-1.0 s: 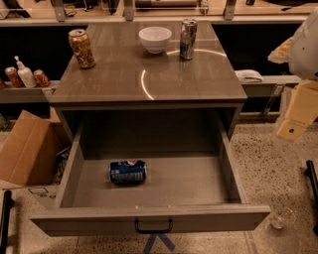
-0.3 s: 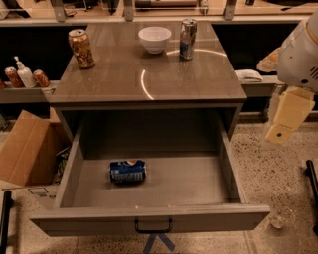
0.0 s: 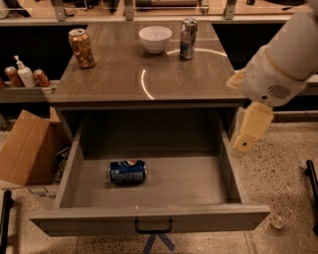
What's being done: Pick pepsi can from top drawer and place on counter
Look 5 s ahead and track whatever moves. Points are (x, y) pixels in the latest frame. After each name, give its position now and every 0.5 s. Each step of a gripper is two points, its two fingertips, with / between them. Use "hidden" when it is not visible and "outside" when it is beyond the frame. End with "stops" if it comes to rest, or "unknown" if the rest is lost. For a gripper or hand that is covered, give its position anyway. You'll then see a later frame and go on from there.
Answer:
blue pepsi can: (128, 172) (128, 172) (128, 172) (128, 172) (128, 172) (128, 172) (128, 172) (128, 172) (128, 172) (131, 168) (139, 154)
robot gripper with yellow fingers: (237, 154)/(227, 84) (187, 160)/(186, 101) (171, 162)/(172, 106) (163, 173)/(162, 121) (152, 183)/(151, 136) (144, 186)/(142, 138) (137, 190)/(133, 140) (130, 191)/(125, 146) (123, 187)/(119, 160) (126, 178)/(123, 158) (133, 164)/(129, 141)

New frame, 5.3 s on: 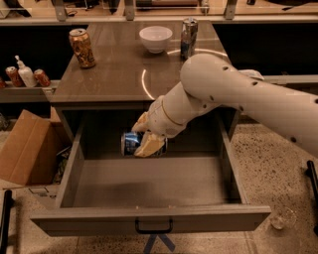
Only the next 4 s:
blue pepsi can: (144, 144) (150, 130) (159, 107) (168, 82) (169, 69) (164, 65) (156, 67) (148, 65) (143, 71)
robot gripper with yellow fingers: (138, 155)/(133, 130) (143, 141)/(138, 116) (152, 119)/(147, 93) (161, 93)/(157, 66) (162, 79)/(159, 55) (158, 74)/(155, 52) (150, 74)/(147, 55) (143, 72)/(141, 53) (141, 80)/(139, 40)

